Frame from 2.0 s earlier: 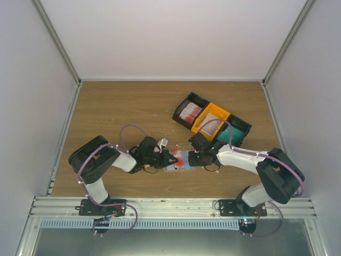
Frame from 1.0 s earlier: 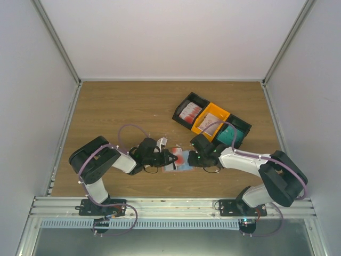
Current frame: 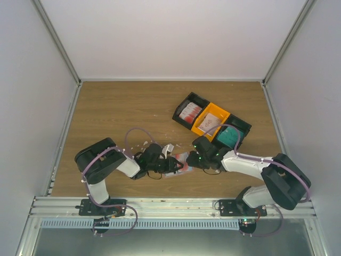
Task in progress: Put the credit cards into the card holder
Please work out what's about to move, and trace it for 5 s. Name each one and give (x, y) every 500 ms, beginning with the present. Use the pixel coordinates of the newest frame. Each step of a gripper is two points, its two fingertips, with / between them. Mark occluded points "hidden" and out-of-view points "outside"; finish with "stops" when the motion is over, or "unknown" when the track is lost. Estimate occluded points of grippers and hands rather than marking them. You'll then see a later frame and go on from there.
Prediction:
pink card holder: (176, 165) (176, 165) (177, 165) (177, 165) (177, 165) (177, 165) (179, 164) (182, 165) stops
robot's left gripper: (181, 167)/(183, 166) (173, 167)/(180, 165) (177, 167)/(181, 166) (175, 157)/(184, 157) (156, 161)/(171, 162) (155, 163)/(165, 164) (161, 157)/(161, 157) (179, 153)/(179, 153) (191, 157)/(194, 157) (194, 155)/(199, 156) (193, 154)/(199, 154)
robot's right gripper: (187, 161)/(193, 162) (187, 161)/(193, 163) (187, 161)/(193, 163) (189, 159)/(197, 160) (189, 159)/(198, 160) (189, 160)/(198, 160) (188, 159)/(197, 160) (191, 159)/(201, 162) (197, 155)/(207, 159) (190, 165)/(198, 166) (190, 168)/(196, 168)

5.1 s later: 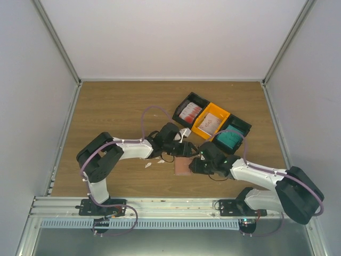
pink card holder: (183, 165) (180, 164) (177, 164) (177, 161) (180, 147) (181, 132) (182, 148) (185, 156) (184, 160) (180, 165) (179, 166)
robot's left gripper: (191, 152)/(199, 152) (170, 154)/(180, 154) (167, 164)/(175, 162) (171, 162)/(172, 162) (177, 143)/(178, 143) (176, 134)/(177, 135) (179, 150)/(180, 152) (183, 157)/(183, 158) (182, 151)/(185, 162) (178, 146)/(185, 166) (169, 134)/(185, 149)
robot's right gripper: (189, 166)/(195, 167) (187, 165)/(192, 165) (183, 164)/(188, 164) (180, 163)/(186, 163) (187, 144)/(197, 146) (188, 129)/(195, 136) (191, 139)/(200, 148) (192, 154)/(200, 161) (191, 157)/(198, 161) (188, 160)/(195, 162) (183, 163)/(191, 164)

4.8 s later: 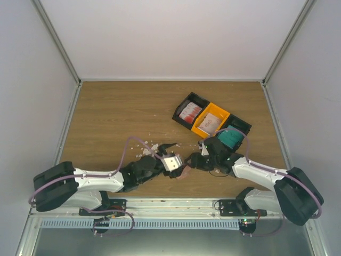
robot's left gripper: (176, 143)/(186, 163) (157, 147)/(169, 151) (161, 165)/(168, 165) (162, 167)/(168, 167) (167, 163)/(172, 163) (167, 162)/(173, 163) (169, 162)/(173, 162) (169, 161)/(174, 162) (170, 161)/(174, 161) (166, 163)/(174, 164) (169, 168)/(174, 168)
robot's right gripper: (185, 162)/(192, 164) (184, 156)/(190, 156) (189, 161)/(190, 160) (183, 161)/(184, 161) (181, 162)/(182, 162) (181, 162)/(181, 162) (181, 164)/(182, 164) (181, 165)/(182, 165) stops

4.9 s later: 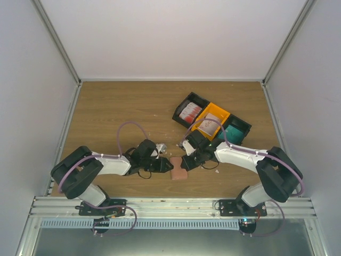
robot's left gripper: (168, 167)/(173, 167) (170, 168)/(173, 168) (170, 168)/(173, 168) (171, 167)/(173, 168) (171, 168)/(174, 168) (171, 167)/(174, 168) (171, 167)/(174, 168) (161, 157)/(171, 158) (159, 150)/(167, 151) (162, 163)/(169, 163) (163, 164)/(170, 164)
robot's right gripper: (182, 167)/(182, 167) (181, 167)/(181, 167) (181, 166)/(181, 166) (181, 166)/(182, 166) (181, 166)/(181, 166) (180, 167)/(180, 167) (179, 168)/(180, 168) (175, 151)/(185, 149) (180, 154)/(191, 151) (179, 166)/(184, 164) (181, 166)/(182, 166)

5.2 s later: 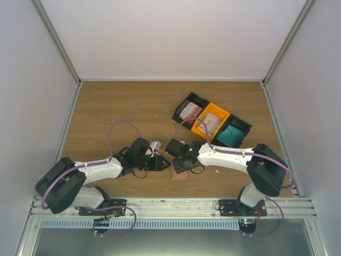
robot's left gripper: (163, 164)/(170, 164) (165, 167)/(170, 167) (167, 169)/(171, 169) (168, 168)/(173, 168) (169, 168)/(174, 167) (170, 167)/(174, 167) stops
robot's right gripper: (182, 166)/(182, 166) (180, 165)/(181, 164) (180, 166)/(180, 166) (180, 166)/(181, 166) (179, 168)/(180, 167) (175, 163)/(179, 162) (182, 166)/(186, 165) stops

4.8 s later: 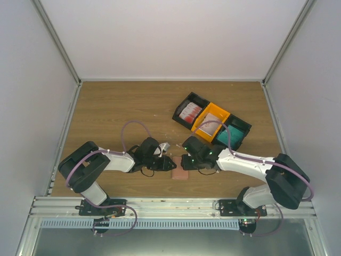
robot's left gripper: (172, 167)/(176, 167) (172, 167)/(176, 167) (172, 167)/(176, 167) (172, 167)/(176, 167) (173, 167)/(176, 167) (173, 167)/(177, 166) (173, 167)/(177, 166) (173, 167)/(177, 167) (173, 167)/(176, 167) (173, 167)/(176, 167) (166, 158)/(174, 158)
robot's right gripper: (182, 164)/(186, 164) (181, 166)/(185, 166) (181, 166)/(184, 166) (179, 166)/(184, 166) (180, 165)/(186, 165) (184, 164)/(186, 164) (183, 166)/(187, 166) (183, 166)/(185, 166) (182, 166)/(184, 166) (181, 166)/(183, 166) (186, 151)/(195, 151)

